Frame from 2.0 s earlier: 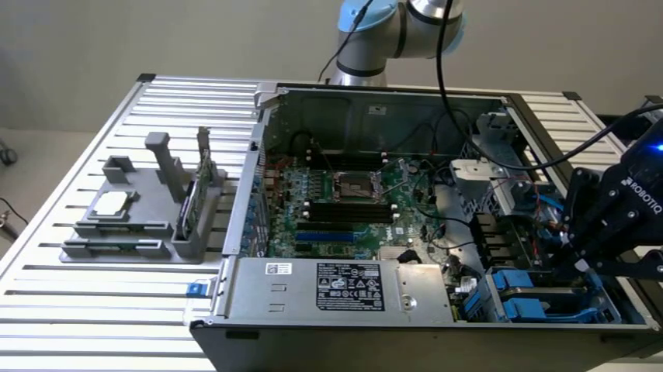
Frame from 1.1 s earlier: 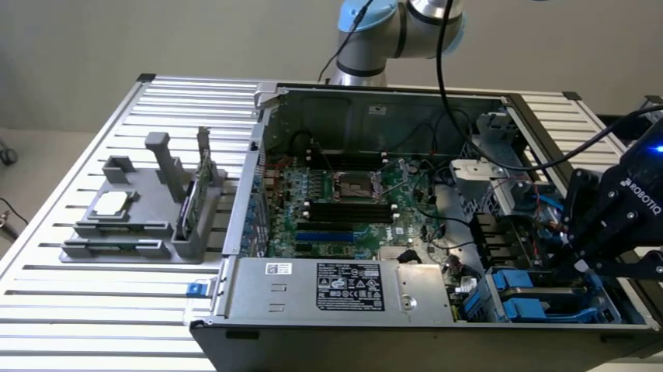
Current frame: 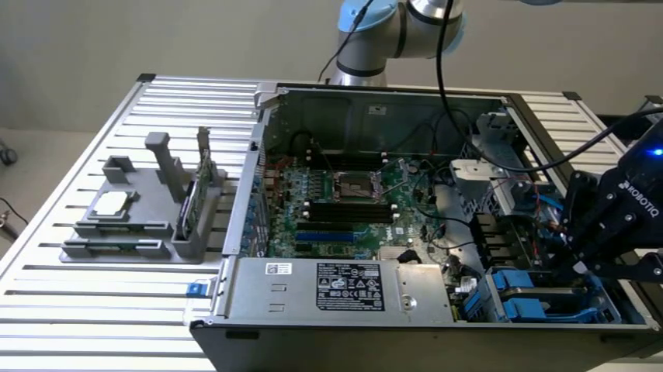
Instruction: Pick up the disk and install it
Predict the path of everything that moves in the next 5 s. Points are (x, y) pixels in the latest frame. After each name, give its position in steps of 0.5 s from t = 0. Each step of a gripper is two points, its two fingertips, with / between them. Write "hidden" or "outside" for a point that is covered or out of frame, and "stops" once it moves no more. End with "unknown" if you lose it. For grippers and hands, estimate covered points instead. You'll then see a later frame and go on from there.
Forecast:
gripper: (556, 277)/(553, 271) (556, 277)/(553, 272) (556, 278)/(553, 272) (556, 278)/(552, 272) (562, 277)/(555, 265) (571, 269)/(564, 256) (582, 259)/(574, 247) (581, 255)/(572, 242) (573, 252)/(565, 239) (561, 248)/(554, 236) (557, 243)/(550, 231)

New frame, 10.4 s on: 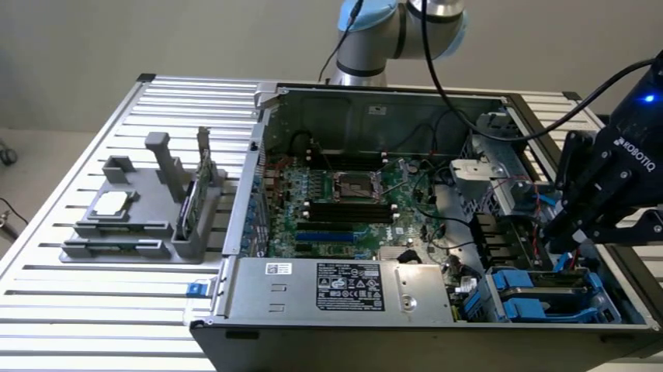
gripper: (557, 251)/(550, 239) (556, 252)/(549, 241) (554, 252)/(549, 243) (552, 251)/(549, 245) (550, 251)/(547, 246) (548, 252)/(546, 247) (546, 255)/(543, 250) (547, 255)/(544, 250) (553, 261)/(550, 255) (555, 265)/(552, 260) (554, 267)/(551, 261)

